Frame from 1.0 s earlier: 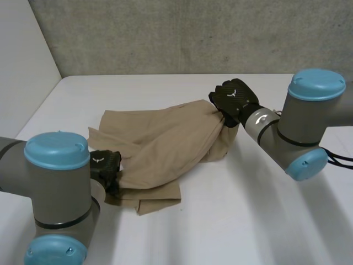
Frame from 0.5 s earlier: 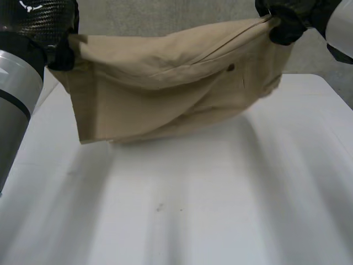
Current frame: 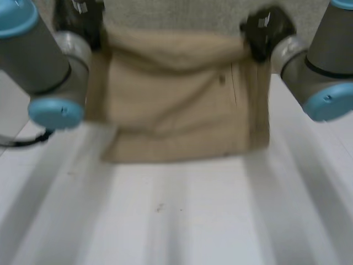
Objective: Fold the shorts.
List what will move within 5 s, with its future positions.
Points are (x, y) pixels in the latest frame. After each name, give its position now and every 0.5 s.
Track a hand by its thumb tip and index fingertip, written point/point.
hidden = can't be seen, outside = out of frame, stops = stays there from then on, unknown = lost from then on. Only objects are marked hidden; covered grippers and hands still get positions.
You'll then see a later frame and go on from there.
khaki shorts: (178, 95) (164, 38) (175, 122) (186, 169) (194, 162) (193, 157) (192, 152) (192, 151) (193, 151) (199, 153) (202, 160)
left robot hand: (100, 47)/(104, 33) (88, 30)/(90, 14) (94, 137)/(100, 119) (111, 179)/(118, 161) (133, 142)/(139, 124) (138, 131)/(147, 109) (144, 119)/(154, 94) (134, 102)/(140, 59) (134, 140)/(141, 88) (134, 160)/(141, 108) (134, 157)/(140, 103)
right robot hand: (255, 56)/(246, 39) (253, 40)/(244, 20) (257, 138)/(245, 125) (261, 181)/(248, 169) (261, 152)/(248, 134) (253, 142)/(242, 116) (245, 132)/(235, 98) (259, 117)/(247, 75) (268, 173)/(255, 138) (265, 156)/(261, 143) (245, 126)/(235, 111)

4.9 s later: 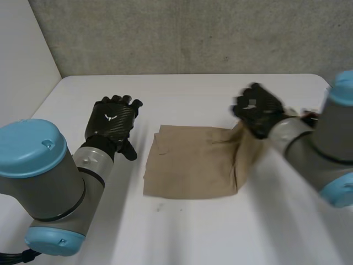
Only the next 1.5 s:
khaki shorts: (203, 160) (198, 161) (193, 162) (188, 163)
left robot hand: (132, 157)/(139, 103) (140, 154)/(146, 102) (147, 151)/(153, 101) (154, 148)/(161, 99)
right robot hand: (247, 125)/(236, 112) (240, 130)/(228, 106) (233, 135)/(221, 100) (227, 140)/(213, 94)

